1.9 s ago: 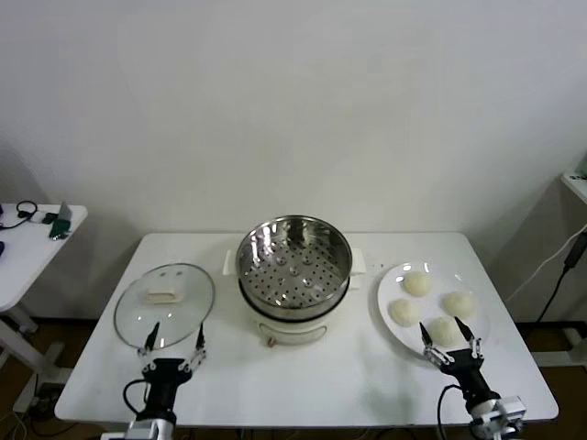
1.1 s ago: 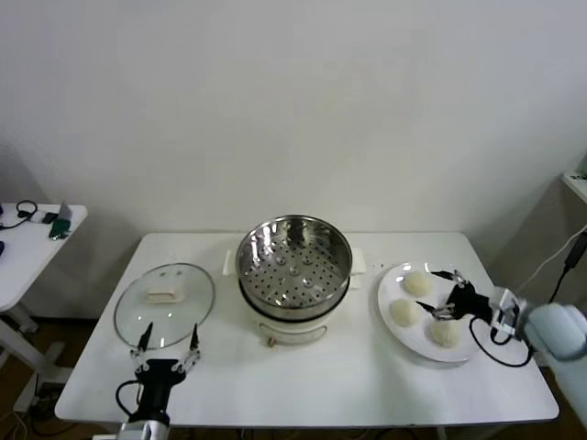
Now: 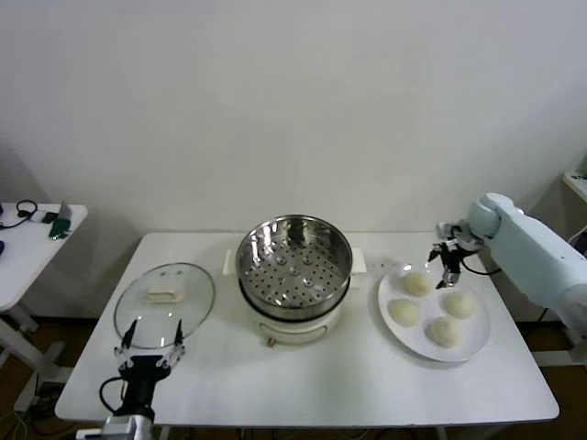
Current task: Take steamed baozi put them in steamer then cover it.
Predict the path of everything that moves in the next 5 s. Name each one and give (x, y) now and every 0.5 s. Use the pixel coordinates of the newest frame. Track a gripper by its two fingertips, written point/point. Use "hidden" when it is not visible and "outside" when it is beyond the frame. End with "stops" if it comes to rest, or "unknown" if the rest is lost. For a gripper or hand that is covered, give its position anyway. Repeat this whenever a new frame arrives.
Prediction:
white baozi: (416, 283) (416, 283) (416, 283) (414, 283) (416, 260) (380, 213) (332, 213) (306, 234) (296, 247) stops
robot's left gripper: (136, 320)/(180, 320) (135, 320)/(178, 320) (135, 322)/(179, 321) (134, 324)/(178, 323) (130, 326)/(174, 324) (131, 327)/(176, 326) (131, 329)/(176, 328) (128, 331)/(173, 330) (127, 332)/(172, 329) (127, 332)/(171, 329) (132, 327)/(176, 326)
robot's right gripper: (426, 264)/(432, 291) (418, 270)/(425, 297) (415, 271)/(421, 296) (416, 272)/(423, 294) (407, 240)/(418, 262) (356, 193)/(376, 213) (307, 214)/(335, 224) (287, 238)/(314, 242) (283, 247)/(313, 248) (286, 237)/(318, 240) (331, 213)/(357, 235)

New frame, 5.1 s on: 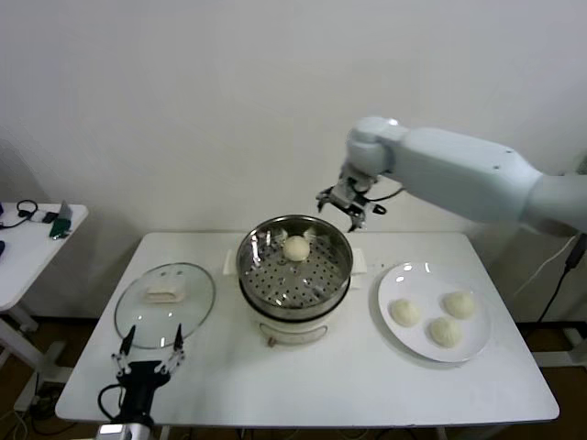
white baozi: (405, 313) (405, 313) (405, 313) (405, 313) (404, 312) (402, 299) (386, 254) (328, 220) (280, 243) (267, 269) (266, 276)
robot's left gripper: (133, 327)/(178, 325) (130, 327)/(175, 325) (126, 332)/(172, 331) (121, 331)/(167, 329) (119, 327)/(165, 325) (120, 329)/(166, 327) (130, 330)/(175, 328) (141, 329)/(186, 330) (140, 328)/(185, 330) (138, 327)/(184, 328) (141, 324)/(186, 325)
robot's right gripper: (349, 216)/(372, 242) (405, 261)/(418, 293) (410, 289)/(419, 319) (405, 297)/(413, 327) (403, 300)/(410, 325) (405, 287)/(409, 310) (381, 226)/(384, 249) (311, 209)/(313, 234) (274, 243)/(277, 268) (270, 261)/(273, 287) (275, 251)/(280, 281)

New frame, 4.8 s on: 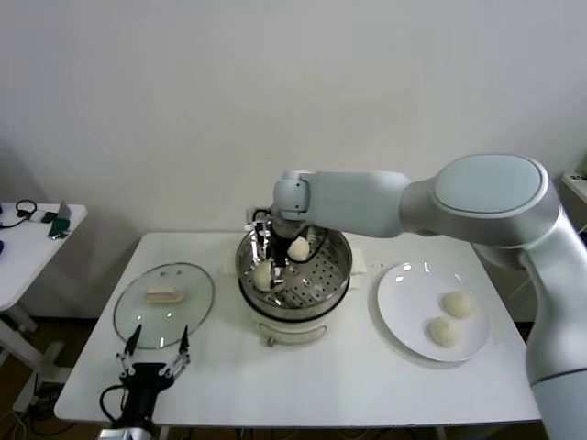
white baozi: (445, 331) (445, 331) (445, 331) (445, 331) (445, 331) (445, 331) (445, 330) (435, 308) (400, 250) (350, 255) (307, 276)
robot's left gripper: (140, 326)/(185, 327) (141, 323)/(186, 324) (135, 322)/(181, 322) (130, 328)/(176, 328) (130, 334)/(176, 333) (128, 337)/(174, 336) (128, 338)/(174, 337) (129, 337)/(176, 336) (132, 334)/(178, 333) (132, 336)/(178, 336) (130, 342)/(176, 341)
robot's right gripper: (270, 257)/(274, 287) (298, 239)/(306, 269) (384, 248)/(398, 279) (442, 294)/(457, 326) (446, 311)/(460, 343) (440, 316)/(453, 348) (440, 319)/(453, 345) (425, 292)/(441, 317) (381, 230)/(407, 249) (315, 245)/(346, 251) (292, 284)/(324, 283)

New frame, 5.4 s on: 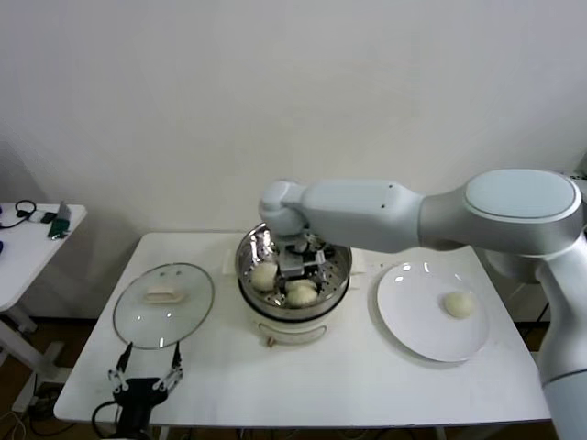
white baozi: (459, 304) (459, 304) (459, 304) (459, 304) (459, 304) (459, 304) (458, 304) (457, 302) (438, 268) (378, 214) (330, 229)
robot's left gripper: (131, 343)/(177, 342) (132, 341)/(177, 340) (139, 337)/(184, 337) (138, 337)/(183, 338) (136, 342)/(182, 343) (139, 346)/(185, 347) (137, 345)/(183, 346) (137, 345)/(183, 346) (144, 339)/(190, 341) (165, 332)/(209, 335) (172, 330)/(215, 333)
robot's right gripper: (287, 297)/(322, 294) (294, 274)/(331, 273) (358, 228)/(388, 249) (439, 260)/(456, 291) (462, 284)/(476, 314) (460, 290)/(473, 319) (454, 290)/(466, 318) (456, 292)/(466, 315) (433, 253)/(438, 277) (374, 205)/(376, 228) (331, 222)/(335, 245)

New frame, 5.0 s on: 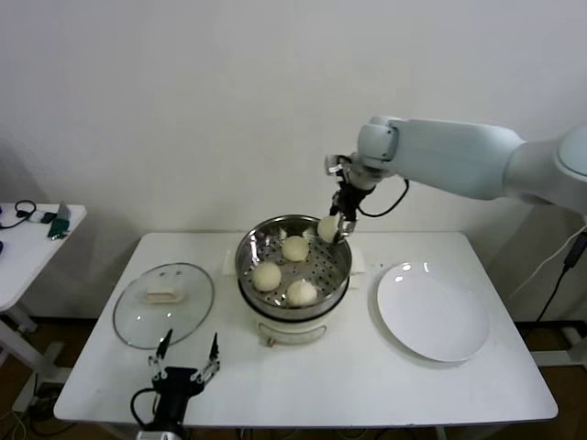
white baozi: (330, 229) (320, 258) (323, 267) stops
robot's left gripper: (172, 330)/(215, 333) (165, 333)/(209, 336) (163, 334)/(207, 337) (161, 332)/(205, 335) (156, 325)/(200, 329) (155, 317)/(201, 323) (151, 306)/(192, 322) (165, 295)/(180, 319) (166, 286)/(168, 309) (162, 276)/(161, 298) (163, 267)/(163, 289)
robot's right gripper: (331, 222)/(335, 245) (321, 250)/(327, 273) (324, 252)/(331, 280) (324, 234)/(332, 262) (325, 204)/(325, 236) (351, 192)/(335, 221) (401, 211)/(374, 230) (449, 262)/(418, 270) (459, 297)/(427, 303) (465, 311)/(432, 315) (461, 320)/(429, 324)

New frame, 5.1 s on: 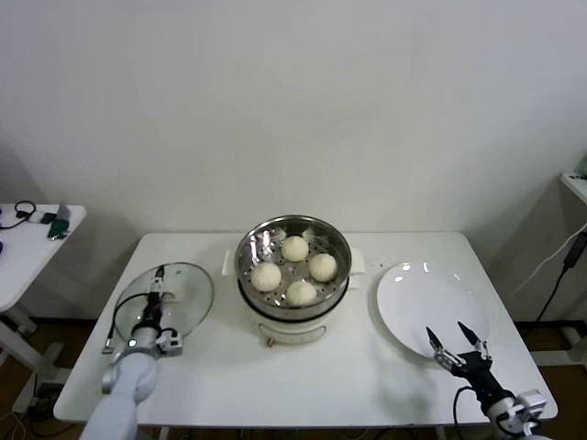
glass lid with white handle: (164, 304) (162, 302) (153, 298) (138, 285) (138, 266) (201, 256) (256, 250) (286, 252) (293, 256) (293, 259) (293, 261)
robot's left gripper: (163, 267)/(163, 287) (161, 273)/(162, 281) (154, 271)/(155, 274) (136, 255)/(137, 257) (126, 232)/(127, 234) (190, 221)/(191, 224) (252, 215)/(253, 217) (288, 217)/(288, 220) (295, 222)/(295, 224) (293, 225)/(293, 228) (292, 228)/(292, 230)
robot's right gripper: (459, 321)/(427, 326) (454, 324)/(422, 330) (456, 324)/(424, 329) (455, 320)/(423, 326) (447, 312)/(416, 320) (443, 307)/(412, 315) (453, 310)/(422, 318) (461, 313)/(430, 320) (464, 314)/(432, 321) stops

